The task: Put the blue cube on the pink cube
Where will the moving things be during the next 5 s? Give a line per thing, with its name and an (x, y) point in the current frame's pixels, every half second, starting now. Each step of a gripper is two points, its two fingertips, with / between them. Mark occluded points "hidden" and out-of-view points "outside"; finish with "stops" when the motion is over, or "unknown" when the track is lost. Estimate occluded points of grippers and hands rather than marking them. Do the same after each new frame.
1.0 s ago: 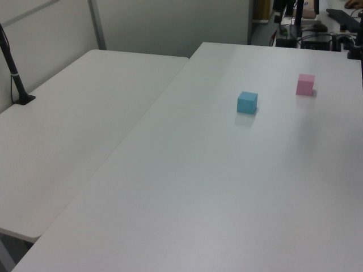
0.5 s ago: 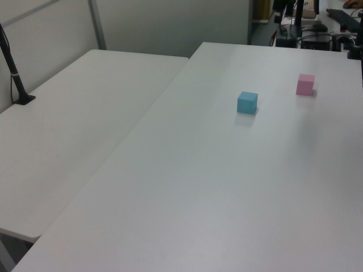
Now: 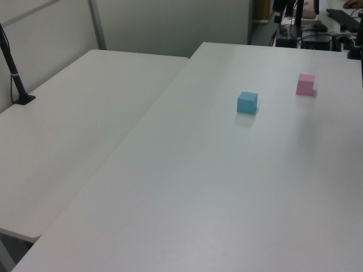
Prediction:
blue cube: (247, 103) (247, 103) (247, 103) (247, 103) (247, 103) (247, 103) (249, 100) (260, 80) (292, 62) (303, 64) (307, 68)
gripper: (289, 15)/(278, 23) (288, 15)/(281, 23) (284, 29)/(279, 37) (269, 58)/(264, 69) (258, 78)/(252, 89) (253, 89)/(248, 102) (251, 95)/(247, 104) (263, 73)/(259, 80) (296, 57)/(294, 63) (308, 60)/(307, 66) (308, 62)/(307, 68)

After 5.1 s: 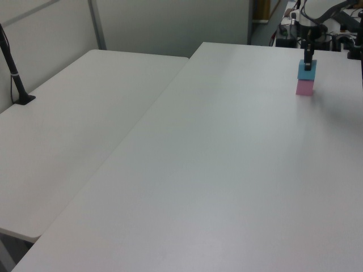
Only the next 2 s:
gripper: (309, 63)/(308, 70) (312, 58)/(309, 68) (316, 32)/(311, 40) (313, 10)/(302, 16) (290, 14)/(278, 21)

